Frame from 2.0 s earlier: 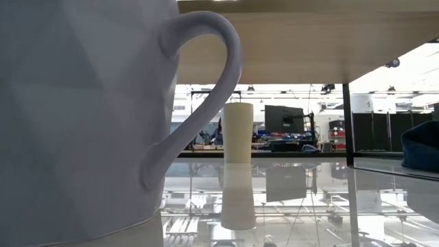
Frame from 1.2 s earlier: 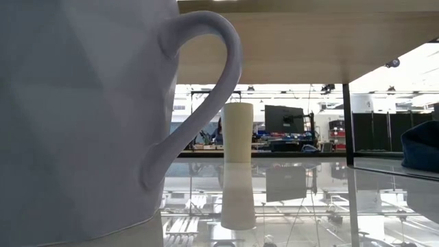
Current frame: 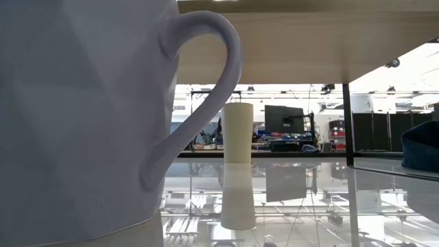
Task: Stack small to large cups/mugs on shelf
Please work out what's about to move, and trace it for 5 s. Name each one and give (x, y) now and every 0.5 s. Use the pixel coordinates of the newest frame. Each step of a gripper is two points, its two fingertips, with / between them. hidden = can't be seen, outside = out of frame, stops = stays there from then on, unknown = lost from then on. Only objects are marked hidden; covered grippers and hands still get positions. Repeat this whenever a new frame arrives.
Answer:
lavender faceted mug: (96, 117) (96, 117) (96, 117) (96, 117) (96, 117) (96, 117) (97, 117) (97, 111) (89, 82) (81, 52) (84, 24)
black robot gripper: outside outside outside outside (215, 12)/(161, 0) (199, 45)/(147, 24) (187, 66)/(150, 48) (183, 66)/(168, 58) outside outside outside

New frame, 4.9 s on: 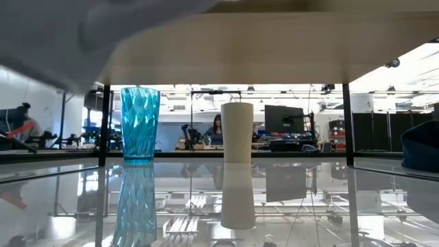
lavender faceted mug: (74, 29) (125, 4) hidden hidden hidden hidden hidden hidden hidden hidden hidden

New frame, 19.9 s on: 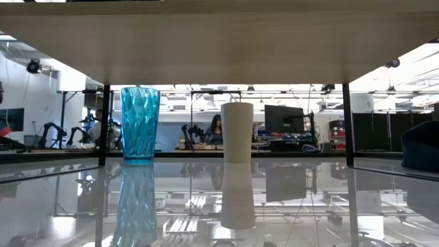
cream plastic cup: (237, 132) (237, 132) (237, 132) (237, 132) (240, 131) (239, 127) (241, 108) hidden hidden hidden hidden
black robot gripper: outside outside outside (261, 110)/(249, 104) (257, 123)/(247, 117) (253, 109)/(249, 107) (257, 91)/(253, 90) outside outside outside outside

